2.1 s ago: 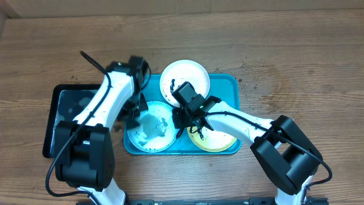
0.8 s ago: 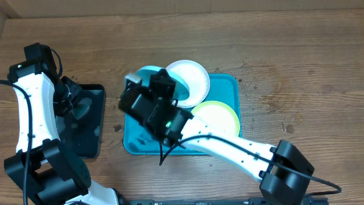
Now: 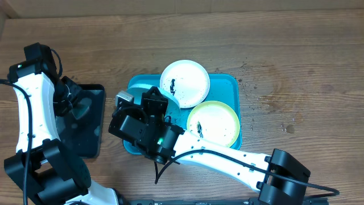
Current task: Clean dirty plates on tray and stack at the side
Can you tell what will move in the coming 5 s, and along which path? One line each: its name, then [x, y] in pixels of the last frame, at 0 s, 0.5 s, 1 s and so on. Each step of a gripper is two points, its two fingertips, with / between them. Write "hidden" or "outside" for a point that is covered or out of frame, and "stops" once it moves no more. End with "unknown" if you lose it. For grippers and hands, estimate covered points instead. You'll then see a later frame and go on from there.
light blue plate: [152, 104] [149, 106] [150, 112] [145, 107] [150, 103] [161, 96] [165, 87] [154, 93] [153, 90] [194, 79] [269, 69]
robot's right gripper: [157, 90]/[157, 90] [160, 92]/[160, 92] [161, 96]/[161, 96] [159, 92]/[159, 92] [175, 74]/[175, 74] [178, 80]/[178, 80] [176, 70]/[176, 70] [158, 79]/[158, 79] [159, 80]/[159, 80] [233, 67]/[233, 67] [307, 74]/[307, 74]

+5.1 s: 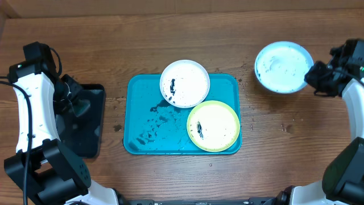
light blue plate: [284, 67] [277, 85] stops
white plate: [185, 84] [185, 84] [185, 84] [185, 84] [182, 84] [175, 89] [164, 100] [160, 105] [157, 108] stops
dark green sponge: [80, 106] [80, 106] [81, 105] [82, 103] [84, 101] [97, 97] [121, 91] [135, 96] [147, 103] [153, 112] [149, 111]
robot's left gripper: [75, 103]/[75, 103] [74, 103]/[75, 103] [75, 100]/[76, 100] [76, 99]/[76, 99] [78, 99]/[78, 99] [90, 91]/[90, 91] [117, 86]/[117, 86] [131, 86]/[132, 86] [149, 103]/[149, 103] [153, 109]/[153, 109] [139, 108]/[139, 108]
robot's right gripper: [308, 80]/[308, 80] [297, 94]/[302, 99] [252, 65]/[262, 69] [205, 76]/[217, 78] [207, 81]/[214, 82] [192, 88]/[192, 88] [188, 96]/[189, 96] [179, 103]/[181, 102] [182, 98]/[183, 98] stops

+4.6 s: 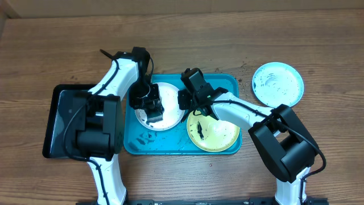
white plate: [160, 106] [157, 106] [160, 101] [160, 104] [159, 106] [158, 103] [162, 100] [161, 101] [158, 102] [158, 97] [158, 92]
dark green sponge: [154, 114] [147, 110] [155, 100] [163, 107] [161, 114] [144, 111] [162, 106] [159, 105] [135, 105] [112, 101] [89, 98]
robot's left gripper: [152, 110]/[152, 110] [137, 106]/[137, 106] [156, 95]/[157, 95] [174, 103]/[174, 103] [160, 113]/[160, 113] [133, 110]/[133, 110] [165, 99]/[165, 99] [169, 100]/[169, 100] [130, 101]/[131, 100] [111, 82]/[111, 82] [67, 89]/[67, 89]
robot's right gripper: [184, 98]/[184, 98] [182, 99]/[182, 99] [185, 96]/[185, 96] [186, 96]/[186, 96] [182, 99]/[182, 99] [180, 100]/[181, 100] [187, 95]/[187, 95] [187, 96]/[187, 96] [182, 98]/[182, 98] [184, 92]/[184, 92] [175, 74]/[175, 74]

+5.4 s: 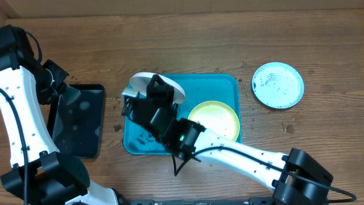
white plate: [158, 89] [160, 90] [162, 89] [163, 87] [159, 86] [156, 89] [157, 98] [156, 98] [186, 81] [221, 60] [252, 63]
robot's right gripper: [158, 78]/[158, 78] [156, 82]/[156, 82] [157, 82]/[157, 82] [156, 82]/[156, 82] [167, 68]/[167, 68] [160, 78]/[160, 78] [158, 81]/[158, 81] [158, 83]/[158, 83] [168, 70]/[168, 70] [245, 50]/[245, 50] [312, 66]/[312, 66]

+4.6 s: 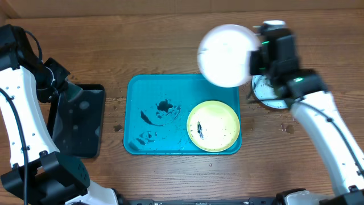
white plate: [229, 56] [258, 65] [276, 72] [277, 78] [278, 85] stops
yellow plate: [213, 126] [213, 126] [213, 126] [213, 126] [213, 126] [213, 126] [213, 126] [210, 125] [206, 124] [203, 123] [195, 117]
dark green sponge: [72, 92] [72, 92] [72, 91] [72, 91] [72, 91] [72, 91] [72, 91] [72, 91] [72, 91] [86, 85] [101, 80]
robot's left gripper: [66, 88]/[66, 87] [66, 87]/[66, 87] [66, 87]/[66, 87] [66, 87]/[66, 87] [66, 86]/[66, 86] [66, 86]/[66, 86] [66, 86]/[66, 86] [66, 86]/[66, 86] [66, 86]/[66, 86] [81, 79]/[81, 78] [98, 74]/[98, 74]
robot's right gripper: [266, 54]/[266, 54] [310, 70]/[310, 70] [300, 82]/[300, 82] [297, 91]/[303, 94] [283, 77]/[295, 86] [231, 92]/[241, 92] [222, 103]/[231, 100] [223, 110]/[231, 106] [226, 115]/[228, 114] [225, 125]/[233, 123] [219, 119]/[219, 119]

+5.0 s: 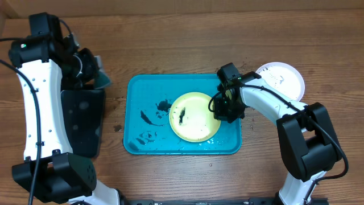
yellow plate: [195, 117] [190, 110] [185, 102] [187, 107] [187, 108] stops
dark green sponge: [101, 80] [138, 88] [175, 97] [185, 107] [174, 107] [182, 110] [185, 116] [185, 118] [183, 118] [183, 120] [171, 89]
robot's left gripper: [98, 74]/[98, 74] [134, 73]/[134, 73] [175, 92]/[175, 92] [185, 104]/[185, 104] [171, 102]/[172, 102] [180, 104]/[180, 104] [189, 113]/[189, 113] [160, 106]/[160, 106] [170, 102]/[170, 102] [182, 116]/[182, 116] [154, 104]/[154, 104]
robot's right gripper: [219, 119]/[219, 119] [212, 107]/[212, 107] [209, 102]/[209, 102] [212, 109]/[212, 109] [212, 109]/[212, 109] [211, 110]/[211, 110] [211, 110]/[211, 110] [210, 110]/[210, 110] [211, 110]/[211, 110] [211, 110]/[211, 110] [208, 110]/[208, 110]

